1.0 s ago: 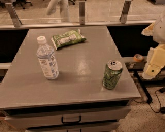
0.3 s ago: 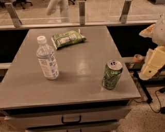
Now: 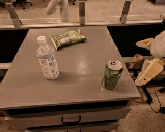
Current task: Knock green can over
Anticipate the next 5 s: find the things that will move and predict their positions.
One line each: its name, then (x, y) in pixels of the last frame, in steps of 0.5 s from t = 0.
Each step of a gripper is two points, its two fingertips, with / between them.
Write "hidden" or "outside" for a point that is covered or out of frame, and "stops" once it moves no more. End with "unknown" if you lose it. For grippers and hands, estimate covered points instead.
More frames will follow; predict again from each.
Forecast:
green soda can: (112, 75) (112, 75) (112, 75) (112, 75) (112, 73) (110, 62) (104, 56) (97, 55) (92, 57) (85, 63) (76, 70)
robot gripper with yellow fingers: (136, 44)/(137, 84) (129, 50)/(129, 88) (121, 53)/(122, 90) (109, 58)/(109, 81) (104, 59)/(104, 74) (101, 50)/(100, 65) (93, 46)/(93, 62) (84, 46)/(85, 63) (78, 50)/(81, 67) (73, 53)/(79, 74) (70, 51)/(82, 82)

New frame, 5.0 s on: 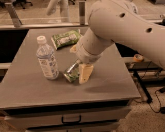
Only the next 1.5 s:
robot gripper with yellow fingers: (70, 51)/(82, 82) (78, 48)/(88, 82) (86, 46)/(95, 82) (92, 44)/(99, 82)

